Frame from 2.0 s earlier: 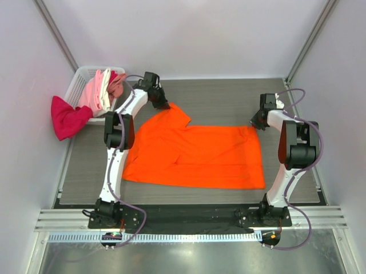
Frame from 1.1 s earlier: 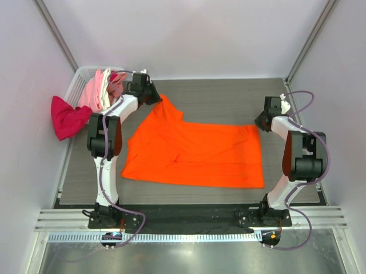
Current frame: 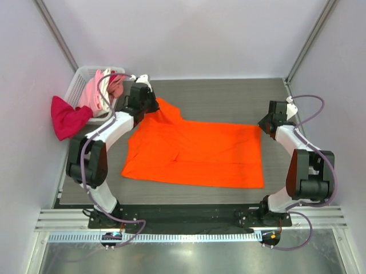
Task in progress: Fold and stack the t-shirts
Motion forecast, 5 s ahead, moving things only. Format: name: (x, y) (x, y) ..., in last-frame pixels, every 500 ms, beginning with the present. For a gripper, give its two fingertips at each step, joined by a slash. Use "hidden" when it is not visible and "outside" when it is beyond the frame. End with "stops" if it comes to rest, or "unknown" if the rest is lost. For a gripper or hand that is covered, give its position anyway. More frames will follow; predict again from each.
orange t-shirt: (190, 150) (191, 153) (192, 158) (193, 162) stops
robot's left gripper: (157, 104)/(158, 104) (150, 113)/(150, 113) (153, 123)/(153, 123) (145, 134)/(145, 134) (144, 141)/(144, 141) (145, 150)/(145, 150) (145, 168)/(146, 168) (135, 173)/(154, 169) (129, 156)/(141, 148) (138, 146)/(138, 145) (133, 146)/(133, 146)
robot's right gripper: (263, 126)/(263, 126) (262, 132)/(262, 132) (265, 140)/(266, 140) (268, 146)/(268, 146) (267, 149)/(267, 149) (266, 155)/(266, 155) (266, 152)/(274, 162) (246, 143)/(254, 150) (204, 141)/(211, 145) (183, 143)/(189, 145) (165, 150)/(171, 152)

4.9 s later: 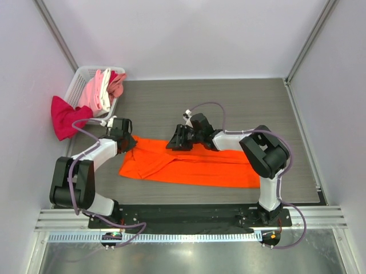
robot's left gripper: (133, 146)/(133, 146) (133, 146)/(133, 146) (132, 146)/(132, 146) (133, 146)/(133, 146) (133, 146)/(133, 146) (132, 144)/(132, 144) (132, 145)/(132, 145) (133, 142)/(133, 142) (131, 144)/(134, 142) (122, 148)/(134, 139) (129, 168)/(140, 157)
robot's right gripper: (166, 148)/(172, 150) (169, 165)/(174, 166) (168, 160)/(174, 160) (146, 160)/(152, 160) (164, 188)/(169, 188) (154, 168)/(161, 166) (144, 166)/(151, 166) (140, 180)/(147, 179) (135, 183)/(142, 181) (184, 159)/(189, 159) (234, 174)/(234, 174)

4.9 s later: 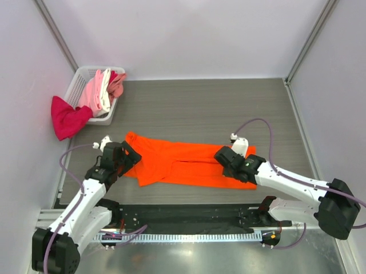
orange t-shirt: (186, 162) (186, 162) (192, 157) (192, 153) (191, 152) (191, 152) (191, 152) (192, 146) (192, 143) stops
robot's left gripper: (128, 166)/(140, 155) (133, 167)/(142, 155) (154, 135)/(160, 129) (176, 107)/(184, 102) (165, 104)/(176, 95) (166, 100)/(175, 92) (168, 101)/(171, 98) (167, 95)/(172, 88) (163, 106)/(173, 97) (153, 138)/(168, 129) (160, 187)/(170, 183)
robot's right gripper: (228, 170)/(228, 170) (235, 176)/(236, 176) (220, 180)/(220, 180) (176, 178)/(186, 177) (198, 122)/(211, 127) (196, 106)/(206, 111) (200, 100)/(202, 102) (205, 92)/(209, 95) (208, 98)/(214, 104) (214, 144)/(223, 148) (218, 186)/(226, 188)

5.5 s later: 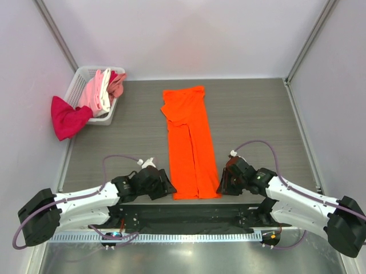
orange t-shirt: (192, 143) (192, 143) (190, 144) (187, 131) (187, 125) stops
robot's left gripper: (167, 194)/(176, 190) (173, 194)/(175, 193) (173, 194)/(173, 194) (167, 162)/(167, 162) (168, 135)/(168, 135) (169, 127)/(169, 126) (161, 131)/(171, 118) (163, 152)/(173, 144) (165, 157)/(174, 150) (167, 156)/(172, 151) (167, 158)/(173, 153)
robot's right gripper: (217, 192)/(222, 193) (218, 195)/(219, 195) (216, 193)/(217, 193) (207, 156)/(208, 157) (207, 127)/(208, 127) (208, 119)/(208, 120) (202, 113)/(213, 117) (210, 144)/(218, 148) (205, 148)/(212, 152) (209, 153)/(210, 153) (208, 153)/(211, 154)

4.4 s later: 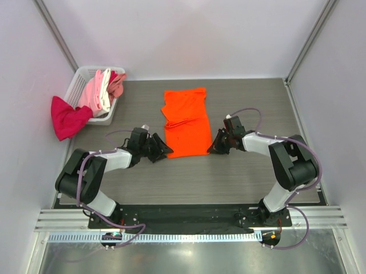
orange t-shirt: (186, 123) (188, 124) (188, 124) (188, 124) (188, 124) (189, 125) (189, 131) (191, 138) (192, 138) (193, 135) (192, 131)
robot's left gripper: (166, 156)/(172, 151) (167, 157)/(173, 152) (169, 160)/(174, 155) (169, 160)/(175, 154) (170, 161)/(174, 158) (172, 160)/(173, 160) (168, 165)/(168, 165) (164, 163)/(164, 163) (165, 142)/(165, 142) (167, 126)/(167, 126) (165, 113)/(175, 104)
robot's right gripper: (209, 152)/(209, 152) (209, 154)/(210, 154) (210, 151)/(215, 153) (211, 152)/(212, 153) (211, 152)/(212, 153) (212, 153)/(212, 153) (212, 157)/(213, 157) (217, 158)/(218, 158) (218, 136)/(219, 136) (217, 120)/(217, 120) (209, 107)/(222, 113)

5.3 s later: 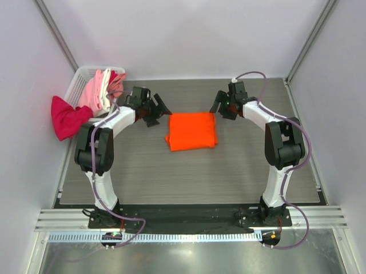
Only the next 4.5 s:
orange t-shirt: (192, 131) (192, 131) (192, 131) (212, 126) (251, 121) (271, 119) (271, 119) (273, 122) (276, 125) (276, 125)
robot's left gripper: (160, 123)/(172, 114) (165, 130)/(173, 124) (169, 128)/(174, 124) (161, 131)/(172, 124) (161, 127)/(171, 120) (160, 128)/(171, 121) (160, 127)/(171, 120) (161, 127)/(171, 120) (158, 130)/(169, 123) (144, 135)/(160, 131)
robot's right gripper: (210, 112)/(223, 117) (208, 127)/(219, 131) (207, 129)/(212, 131) (218, 127)/(218, 127) (281, 112)/(297, 121) (256, 101)/(262, 104) (242, 110)/(242, 110) (250, 126)/(250, 126) (241, 130)/(249, 132) (229, 138)/(247, 141)

